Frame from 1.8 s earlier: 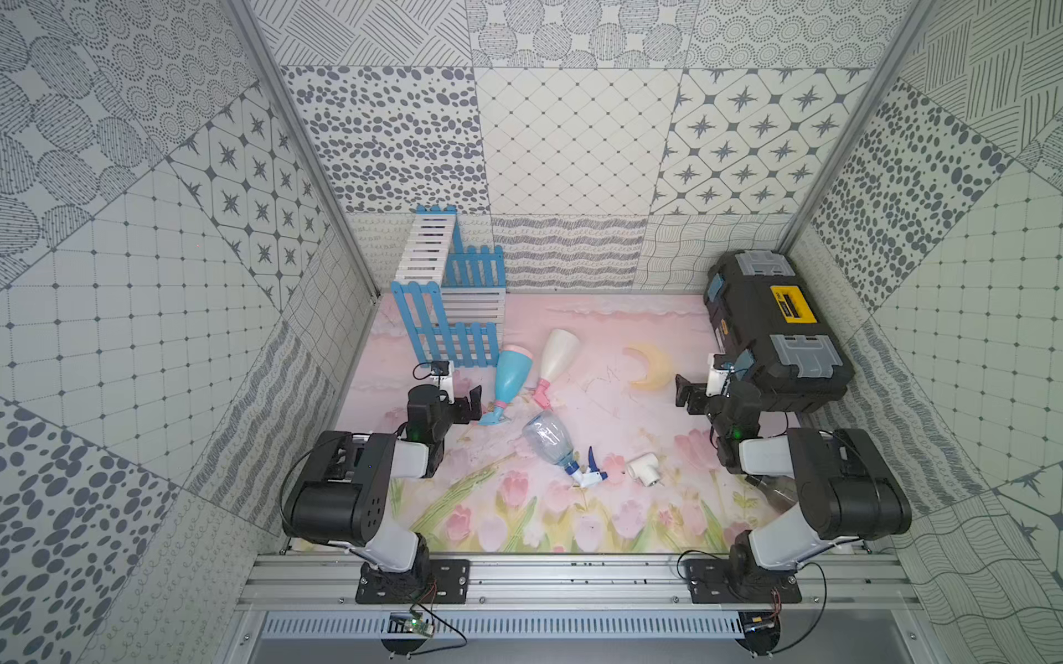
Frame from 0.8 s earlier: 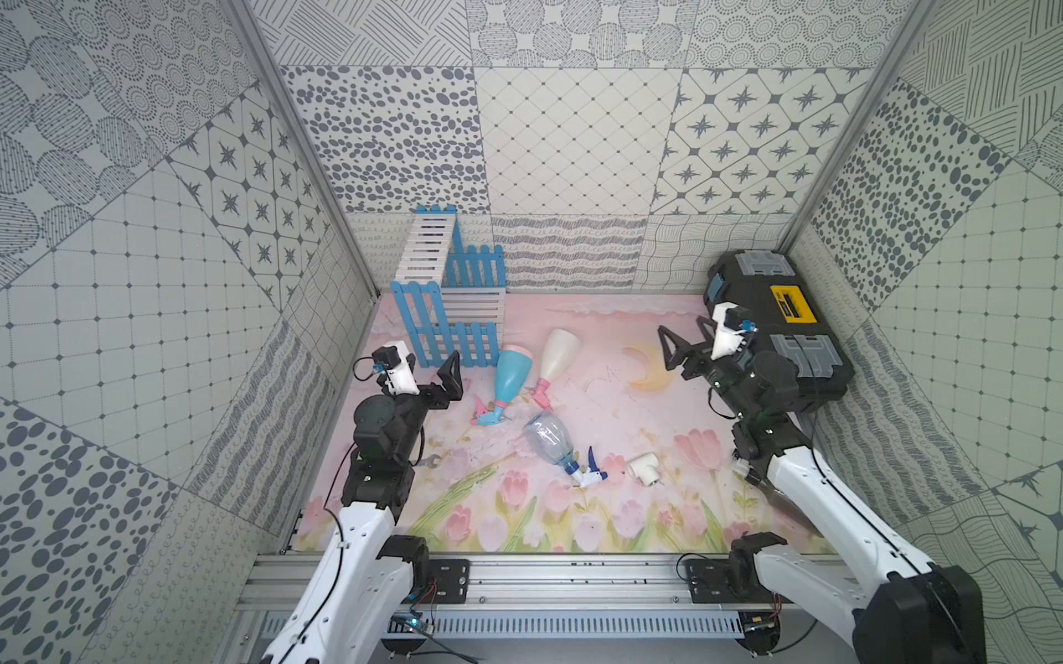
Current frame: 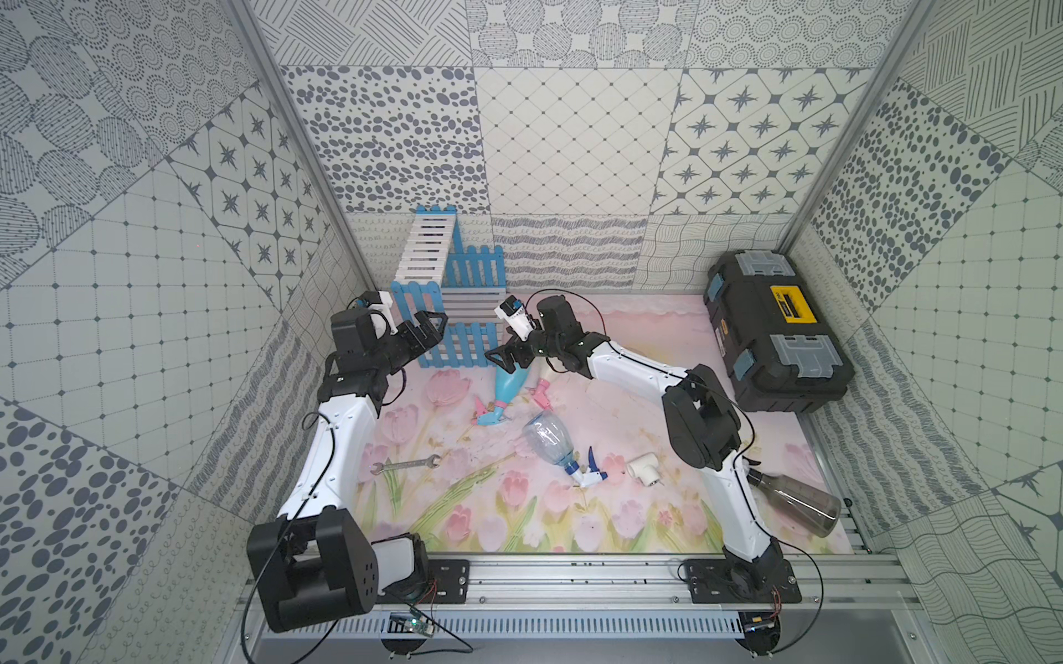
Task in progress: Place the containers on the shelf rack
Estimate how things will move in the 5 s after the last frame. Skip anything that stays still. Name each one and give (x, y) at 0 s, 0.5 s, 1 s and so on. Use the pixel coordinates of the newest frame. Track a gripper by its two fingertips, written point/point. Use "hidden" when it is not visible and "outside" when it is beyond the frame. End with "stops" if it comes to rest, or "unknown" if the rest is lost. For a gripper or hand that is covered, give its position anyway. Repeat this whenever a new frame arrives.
blue and white shelf rack: (450, 292) (450, 292) (476, 301) (516, 307) (563, 311) stops
blue spray bottle: (508, 380) (508, 382) (511, 388) (519, 400) (528, 407) stops
white spray bottle with pink nozzle: (555, 362) (555, 362) (557, 367) (570, 371) (597, 386) (606, 393) stops
robot's left gripper: (418, 337)/(446, 317) (422, 330)/(445, 308) (433, 320)/(451, 300) (466, 325)/(481, 308) (506, 326)/(520, 311) (507, 323)/(524, 310) (488, 324)/(512, 314) (478, 349)/(510, 352) (537, 411)/(559, 447) (541, 430)/(559, 474) (544, 432)/(556, 482)
robot's right gripper: (485, 355)/(505, 331) (468, 342)/(480, 326) (486, 350)/(490, 345) (501, 365)/(505, 362) (525, 367)/(531, 365) (509, 366)/(517, 365) (485, 373)/(524, 361) (550, 369)/(589, 356) (576, 453)/(606, 453) (584, 462)/(597, 462) (589, 461)/(594, 460)

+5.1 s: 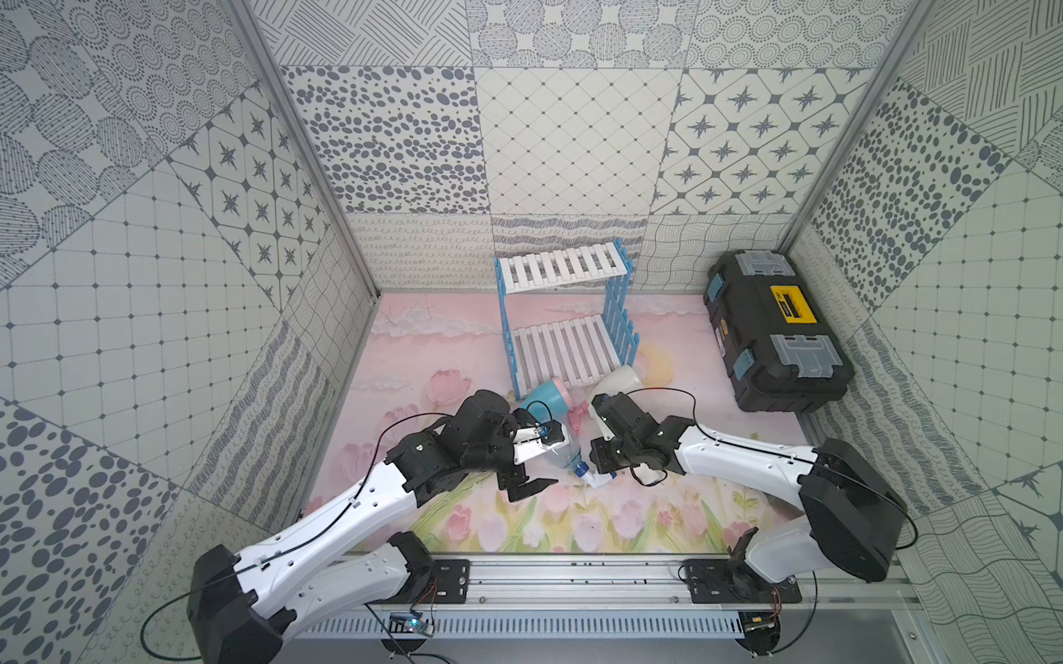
clear spray bottle: (570, 453) (578, 456) (582, 461) (583, 461) (584, 459) (591, 420) (589, 395) (588, 392) (589, 392) (600, 387) (624, 312)
robot's left gripper: (545, 430)/(555, 481) (558, 432)/(553, 485) (566, 435)/(550, 480) (564, 432)/(551, 466) (560, 432)/(552, 468) (562, 407)/(578, 443) (567, 391)/(595, 418) (565, 391)/(594, 417) (564, 390)/(595, 418) (575, 391)/(609, 426) (527, 354)/(562, 378)
robot's right gripper: (590, 458)/(596, 456) (599, 447)/(603, 443) (600, 453)/(604, 449) (604, 454)/(608, 450) (598, 442)/(628, 418) (626, 366)/(661, 367) (609, 358)/(632, 368) (613, 363)/(622, 367) (616, 363)/(621, 365) (622, 363)/(628, 363) (645, 288)/(653, 287)

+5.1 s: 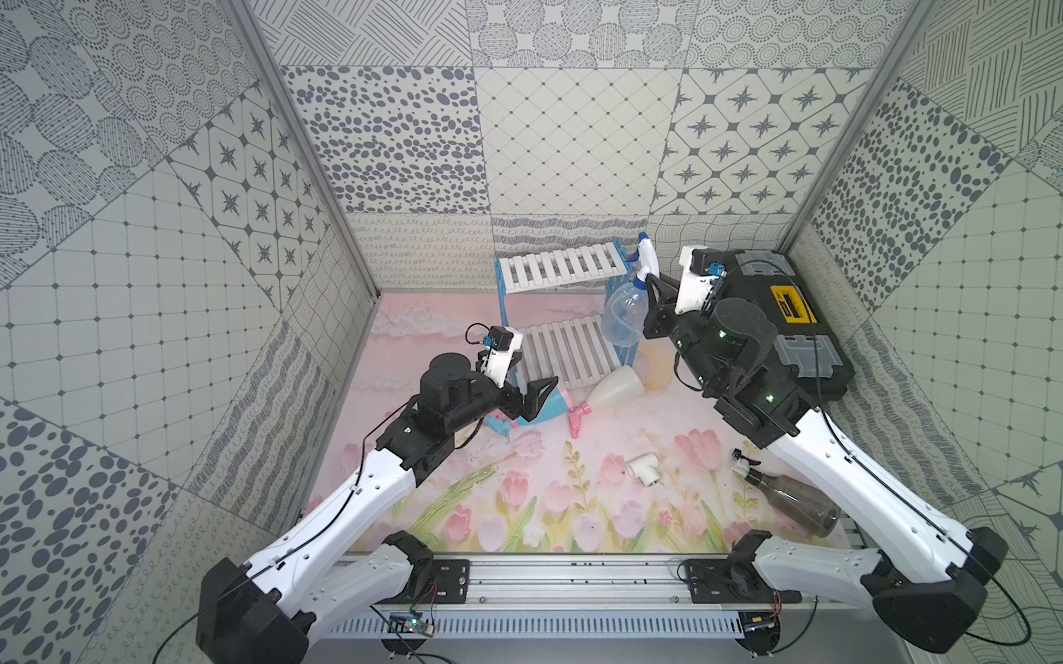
clear spray bottle: (628, 300) (615, 250) (604, 226) (603, 229) stops
robot's left gripper: (522, 355)/(556, 379) (513, 376)/(544, 402) (515, 377)/(545, 406) (519, 380)/(547, 410) (521, 383)/(549, 413) (523, 384)/(550, 414) (521, 382)/(549, 411) (508, 404)/(537, 421) (477, 424)/(506, 418) (474, 431)/(501, 419) (476, 433)/(502, 421)
robot's right gripper: (647, 276)/(654, 276) (627, 221)/(634, 220) (611, 196)/(618, 195) (608, 201)/(615, 200) (605, 206)/(619, 204) (594, 219)/(632, 210) (618, 218)/(666, 208) (618, 311)/(658, 288) (549, 412)/(558, 369) (549, 418)/(545, 377) (551, 419)/(541, 382)

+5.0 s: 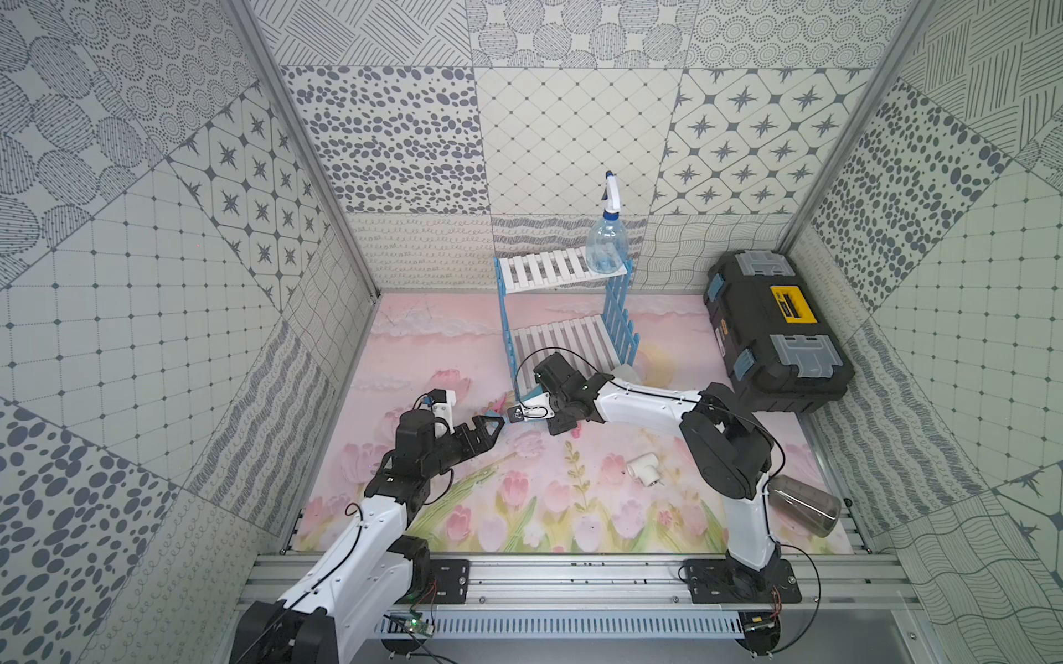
blue spray bottle: (533, 408) (535, 417) (545, 440) (547, 412) (539, 398) (537, 395) (535, 395) (534, 395) (531, 389) (532, 359) (536, 300)
robot's left gripper: (476, 433)/(502, 421) (475, 433)/(500, 420) (460, 413)/(485, 400) (485, 397)/(505, 386) (507, 392)/(518, 386) (504, 384)/(512, 381) (504, 378)/(508, 376) (503, 376)/(507, 375) (497, 369)/(501, 368) (498, 330)/(504, 329) (514, 266)/(521, 266)
robot's right gripper: (551, 420)/(541, 383) (551, 427)/(542, 394) (563, 455)/(566, 417) (552, 419)/(577, 392) (539, 418)/(566, 393) (538, 418)/(564, 392) (536, 420)/(562, 394) (532, 425)/(563, 393) (540, 429)/(570, 390) (605, 379)/(642, 359) (617, 381)/(654, 367)

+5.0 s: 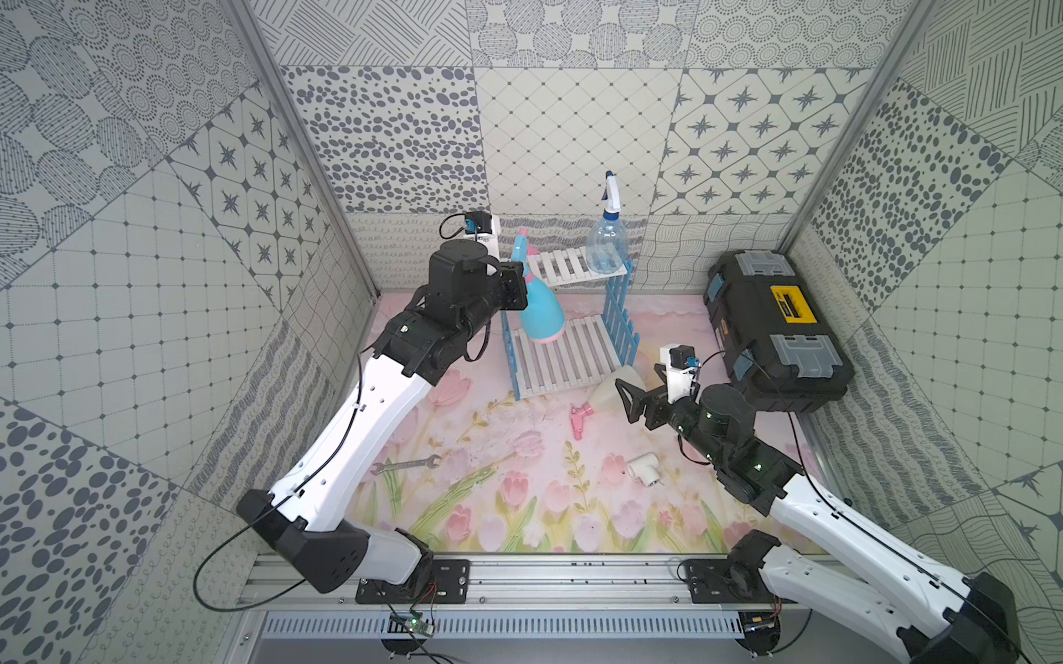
blue spray bottle: (536, 300) (529, 251) (525, 229) (525, 234) stops
robot's left gripper: (514, 266)/(521, 266) (512, 215)/(520, 215) (514, 200)/(522, 200) (516, 209)/(524, 209) (518, 210)/(525, 209) (516, 218)/(535, 217) (507, 225)/(547, 224) (489, 255)/(539, 259) (488, 363)/(531, 377) (510, 431)/(544, 439) (523, 440)/(553, 447)
robot's right gripper: (617, 381)/(654, 367) (613, 387)/(649, 375) (611, 388)/(647, 378) (605, 394)/(640, 385) (605, 393)/(640, 386) (605, 393)/(640, 386) (613, 394)/(649, 385) (626, 391)/(665, 376) (617, 397)/(646, 366) (619, 407)/(629, 369) (619, 412)/(621, 376)

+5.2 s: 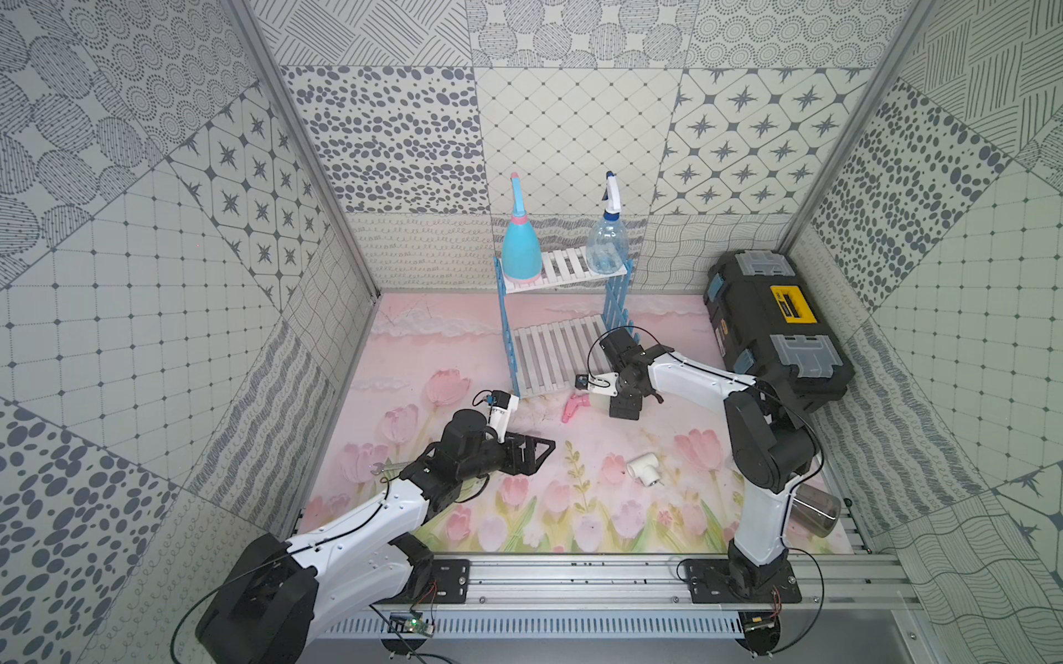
white spray bottle with pink nozzle: (606, 395) (613, 403) (606, 399) (602, 398) (602, 400) (601, 400) (598, 400) (591, 402) (594, 431) (593, 448) (593, 450)
robot's left gripper: (525, 438)/(554, 445) (529, 434)/(556, 437) (544, 411)/(561, 404) (555, 390)/(567, 378) (562, 378)/(567, 374) (562, 380)/(564, 379) (557, 378)/(559, 377) (546, 371)/(549, 372) (558, 387)/(559, 391) (559, 398)/(560, 402) (560, 398)/(561, 402)
robot's right gripper: (620, 413)/(622, 378) (626, 429)/(632, 398) (602, 424)/(620, 394) (602, 414)/(623, 385) (600, 419)/(620, 389) (601, 420)/(621, 392) (601, 427)/(626, 392) (608, 400)/(624, 374) (596, 390)/(599, 370) (582, 400)/(582, 388) (580, 403)/(580, 398)

